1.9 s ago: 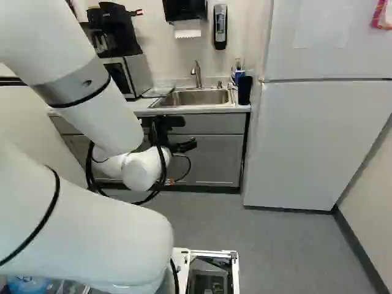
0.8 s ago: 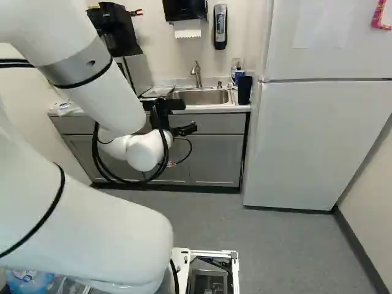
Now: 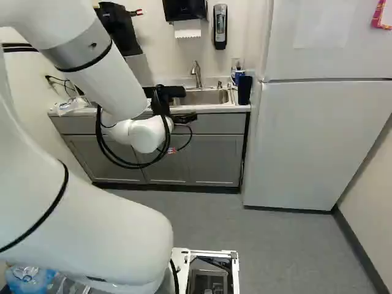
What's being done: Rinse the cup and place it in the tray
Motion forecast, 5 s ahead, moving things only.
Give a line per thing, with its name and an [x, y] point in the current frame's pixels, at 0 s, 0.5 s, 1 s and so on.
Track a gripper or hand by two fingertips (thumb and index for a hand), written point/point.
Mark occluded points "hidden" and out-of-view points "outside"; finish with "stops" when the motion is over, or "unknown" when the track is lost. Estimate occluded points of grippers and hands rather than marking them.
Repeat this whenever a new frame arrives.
black robot gripper: [195, 113]/[160, 114] [194, 107]/[159, 108] [194, 102]/[159, 103] [193, 98]/[158, 98] [193, 94]/[158, 94] [192, 89]/[158, 89] [192, 83]/[158, 83] [192, 77]/[157, 77] [192, 69]/[157, 69] [191, 61]/[157, 61] [191, 56]/[157, 56]

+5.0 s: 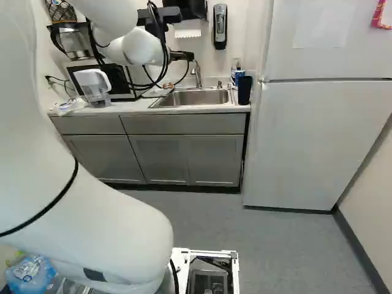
metal faucet handle: [197, 66] [197, 66] [196, 66] [196, 67] [196, 68] [190, 68] [184, 69] [178, 69] [173, 71] [168, 72] [167, 73]

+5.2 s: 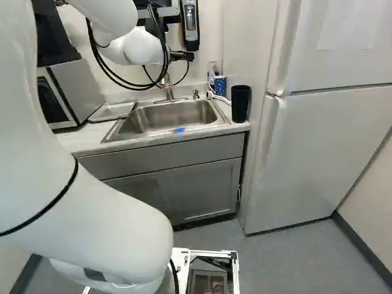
black robot gripper: [191, 56]/[157, 56] [191, 56]/[157, 56] [191, 56]/[157, 56] [191, 57]/[158, 57] [189, 59]/[159, 58] [187, 61]/[159, 60] [187, 63]/[159, 61] [187, 65]/[160, 63] [187, 65]/[160, 62] [187, 63]/[160, 61] [187, 59]/[161, 58]
human hand: outside outside outside outside [391, 194]/[390, 206] [389, 188]/[386, 199] [389, 189]/[385, 199] [389, 190]/[386, 201] [388, 190]/[386, 202] [385, 191]/[384, 202] [384, 191]/[382, 202]

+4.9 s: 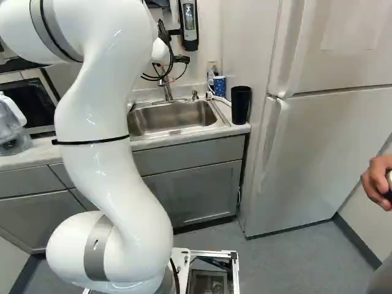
black robot gripper: [187, 59]/[160, 58] [187, 58]/[161, 56] [186, 58]/[161, 57] [185, 58]/[157, 57] [183, 60]/[154, 58] [181, 64]/[151, 60] [181, 69]/[149, 65] [182, 76]/[149, 69] [185, 81]/[151, 74] [186, 82]/[152, 75] [190, 82]/[156, 74]

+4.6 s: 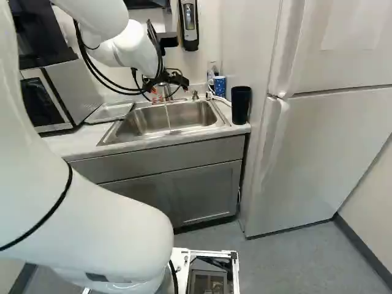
black robot gripper: [187, 83]/[153, 75] [191, 82]/[157, 74] [195, 82]/[161, 74] [199, 85]/[166, 76] [203, 93]/[170, 82] [206, 101]/[175, 89] [213, 106]/[183, 89] [217, 107]/[188, 90] [222, 109]/[194, 91] [223, 110]/[197, 91] [224, 111]/[200, 91]
human hand: outside outside outside outside outside outside [390, 258]/[391, 266] [383, 262]/[388, 274] [377, 265]/[385, 281] [376, 264]/[384, 280] [378, 270]/[385, 287]

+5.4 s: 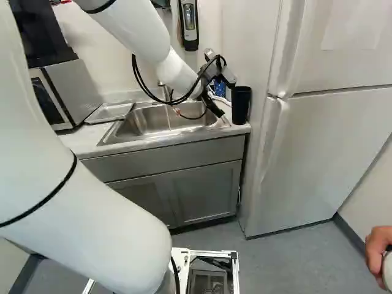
black robot gripper: [223, 114]/[204, 91] [221, 116]/[209, 91] [224, 117]/[213, 89] [226, 118]/[214, 89] [230, 120]/[219, 91] [232, 121]/[222, 93] [237, 119]/[223, 95] [241, 116]/[223, 96] [244, 114]/[225, 95] [245, 112]/[226, 94] [247, 111]/[228, 94]
human hand: [375, 272]/[383, 288] [370, 271]/[378, 286] [371, 273]/[379, 288] [372, 272]/[380, 287] [371, 270]/[378, 284] [373, 275]/[380, 290] [371, 275]/[378, 290] [369, 274]/[375, 289] [368, 274]/[376, 290] [371, 277]/[378, 292] [374, 279]/[380, 293]

